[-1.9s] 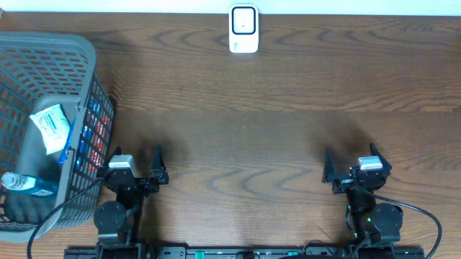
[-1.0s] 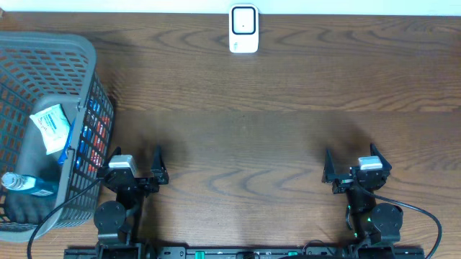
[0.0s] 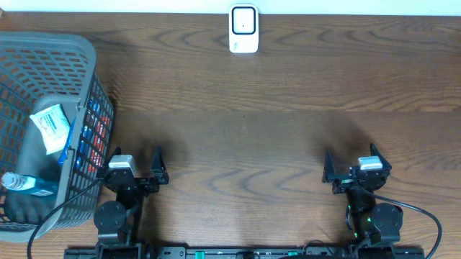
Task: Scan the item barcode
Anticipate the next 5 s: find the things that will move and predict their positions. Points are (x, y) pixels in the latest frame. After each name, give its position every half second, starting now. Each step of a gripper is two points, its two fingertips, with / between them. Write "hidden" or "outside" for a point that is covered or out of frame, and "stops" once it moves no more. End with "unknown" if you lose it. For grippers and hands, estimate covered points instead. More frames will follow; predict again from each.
teal mouthwash bottle: (30, 185) (30, 185) (30, 185) hidden (30, 185) (30, 185) (30, 185) (30, 185) (30, 185) (31, 185) (9, 146)
robot's left gripper: (121, 148)/(158, 147) (132, 148)/(168, 152) (125, 129)/(165, 134) (97, 112)/(141, 107) outside/(29, 100) outside (4, 210)/(13, 166) (13, 197)/(25, 158) (24, 192)/(32, 170) (26, 189)/(31, 175) outside

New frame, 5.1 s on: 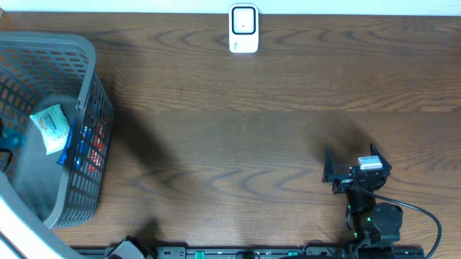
teal mouthwash bottle: (4, 137) (58, 81) (171, 92) (224, 114) (234, 127) stops
robot's left gripper: outside (54, 93)/(63, 79) (167, 99)/(178, 87) (225, 122)/(230, 109) (231, 134)/(234, 121) (229, 143)/(235, 112) (216, 119)/(226, 83) (64, 116)/(79, 69) (13, 143)/(50, 111) (36, 135)/(75, 119) (62, 139)/(96, 131)

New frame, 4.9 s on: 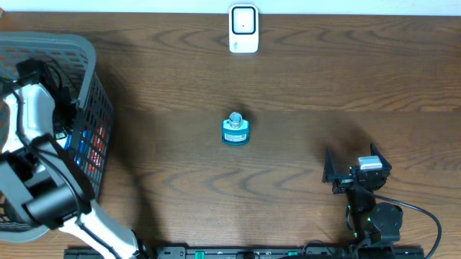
blue Oreo pack: (78, 134) (73, 131) (54, 118) (118, 93) (251, 78) (292, 115) (282, 132) stops
robot's left gripper: (57, 137)/(93, 128) (78, 134)/(84, 133) (68, 126)/(71, 125) (38, 75)/(41, 74) (248, 77)/(251, 79) (291, 114)/(293, 114) (283, 134)/(297, 131) (279, 83)/(321, 85) (46, 92)/(87, 59) (7, 133)/(33, 98) (22, 138)/(51, 114)

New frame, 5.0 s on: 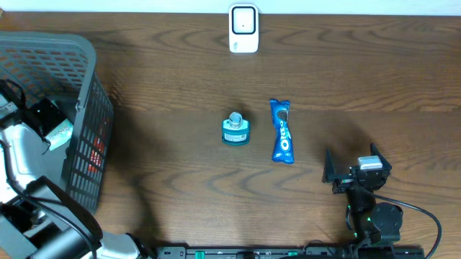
pale mint wipes packet: (52, 125) (52, 127) (52, 127) (91, 129) (130, 131) (184, 146) (195, 155) stops
robot's left gripper: (22, 138)/(51, 114) (37, 138)/(64, 116) (57, 131)/(66, 125) (0, 114)/(11, 104) (123, 136)/(135, 132) (186, 150)/(195, 147) (185, 164)/(210, 155) (146, 108)/(190, 96) outside/(29, 90) (38, 150)/(70, 123) (61, 164)/(89, 139)

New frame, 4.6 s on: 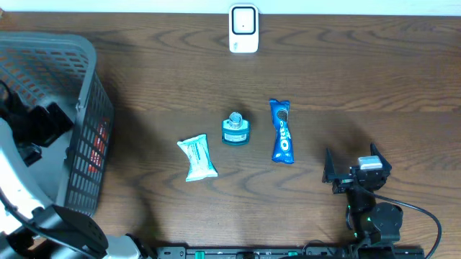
red stick sachet: (99, 144) (95, 145) (91, 146) (86, 149) (73, 157) (72, 155) (76, 151) (77, 151) (77, 151) (57, 149) (64, 138)
robot's left gripper: (42, 154)/(74, 127) (65, 166)/(92, 142) (75, 170)/(101, 148) (70, 173)/(96, 151) (47, 193)/(72, 167) (53, 183)/(79, 157) (41, 172)/(68, 144) (63, 165)/(91, 142) (78, 155)/(80, 154) (63, 156)/(64, 156) (29, 130)/(30, 129)

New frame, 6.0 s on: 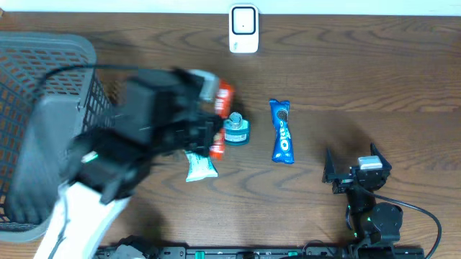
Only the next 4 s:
red stick sachet: (221, 121) (256, 131) (290, 142) (305, 153) (306, 163) (307, 168) stops
robot's left gripper: (229, 121)/(230, 122) (278, 131)/(279, 132) (301, 145)/(302, 146) (299, 157)/(300, 157) (286, 143)/(314, 164) (273, 61)/(309, 84) outside outside outside/(68, 47)
robot's right gripper: (327, 149)/(368, 144) (327, 149)/(368, 144) (327, 149)/(368, 144) (327, 149)/(368, 144) (328, 148)/(369, 144) (328, 148)/(368, 144) (328, 148)/(368, 144) (317, 151)/(355, 142) (296, 129)/(325, 113)

